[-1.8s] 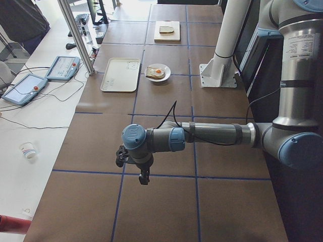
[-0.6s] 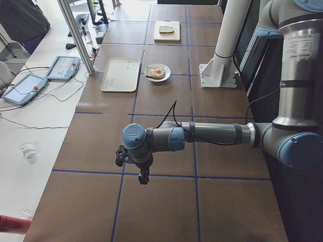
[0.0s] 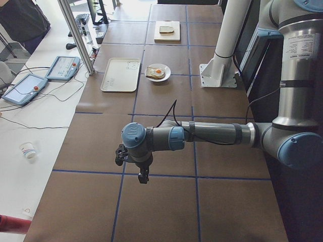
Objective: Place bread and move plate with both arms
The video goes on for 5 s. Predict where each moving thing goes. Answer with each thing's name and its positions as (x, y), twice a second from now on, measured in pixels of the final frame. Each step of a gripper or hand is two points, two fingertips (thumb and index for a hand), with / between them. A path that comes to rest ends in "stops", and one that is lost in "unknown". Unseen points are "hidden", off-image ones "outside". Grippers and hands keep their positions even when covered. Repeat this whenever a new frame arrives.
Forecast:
plain bread slice: (167, 30) (167, 30) (167, 30) (167, 30) (167, 30) (167, 30) (167, 30) (167, 29) (165, 28) (160, 25) (157, 35)
robot's right gripper: (162, 0)/outside (161, 3)/(162, 1) (162, 14)/(164, 11) (164, 24)/(165, 21) (165, 27)/(167, 24) (166, 29)/(167, 27) (166, 29)/(167, 27) (167, 28)/(167, 28) (166, 28)/(166, 28) (161, 22)/(161, 22) (150, 20)/(151, 20)

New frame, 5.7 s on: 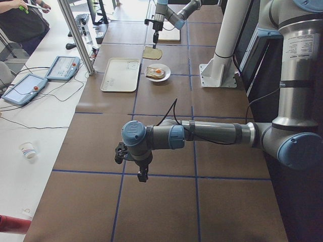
plain bread slice: (152, 53) (158, 67) (159, 70) stops
hand on the left: (25, 4)/(28, 9) (23, 7)/(25, 13) (22, 17)/(23, 23) (22, 26)/(21, 31) outside outside outside (9, 60)/(11, 64) stops
hand on the right: (46, 8)/(50, 9) (44, 11)/(49, 11) (33, 20)/(37, 21) (23, 28)/(27, 30) (23, 30)/(27, 32) (23, 32)/(27, 34) outside outside outside (23, 31)/(26, 35) outside
robot's left gripper: (146, 178)/(150, 160) (146, 178)/(150, 160) (146, 178)/(149, 160) (144, 175)/(147, 157) (135, 160)/(141, 144) (134, 133)/(137, 118) (137, 111)/(136, 97) (147, 96)/(143, 84) (158, 86)/(154, 75) (160, 82)/(157, 74) (162, 82)/(160, 75)
robot's right gripper: (153, 48)/(153, 48) (159, 63)/(159, 63) (159, 67)/(159, 66) (154, 62)/(155, 61) (143, 43)/(146, 41) (145, 26)/(146, 21) (154, 13)/(152, 8) (159, 7)/(158, 4) stops

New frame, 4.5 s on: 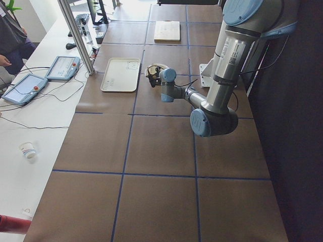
plain bread slice: (159, 71) (159, 71) (159, 70) (159, 70) (159, 69) (154, 65) (150, 61) (145, 57) (128, 59) (124, 63) (121, 66)
white round plate: (157, 73) (157, 73) (157, 72) (157, 72) (157, 71) (153, 67) (150, 63) (146, 59) (129, 62) (125, 65) (122, 69)
toast with fried egg: (155, 73) (155, 73) (155, 72) (155, 72) (155, 72) (151, 68) (147, 64) (142, 61) (125, 63) (121, 66) (118, 70)
robot's left gripper: (160, 82)/(157, 74) (162, 82)/(160, 75) (161, 83)/(159, 77) (161, 82)/(159, 77) (160, 81)/(159, 78) (159, 78)/(159, 77) (158, 71)/(158, 71) (149, 65)/(149, 64) (134, 67)/(133, 67) (127, 71)/(127, 71) (126, 73)/(125, 72)

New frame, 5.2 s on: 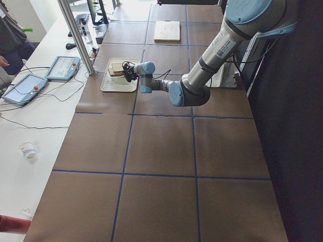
robot's left gripper: (126, 75)/(124, 71) (127, 82)/(121, 72) (127, 86)/(123, 74) (131, 104)/(131, 92) (130, 132)/(133, 119) (127, 163)/(133, 147) (139, 179)/(144, 161) (144, 181)/(147, 163) stops

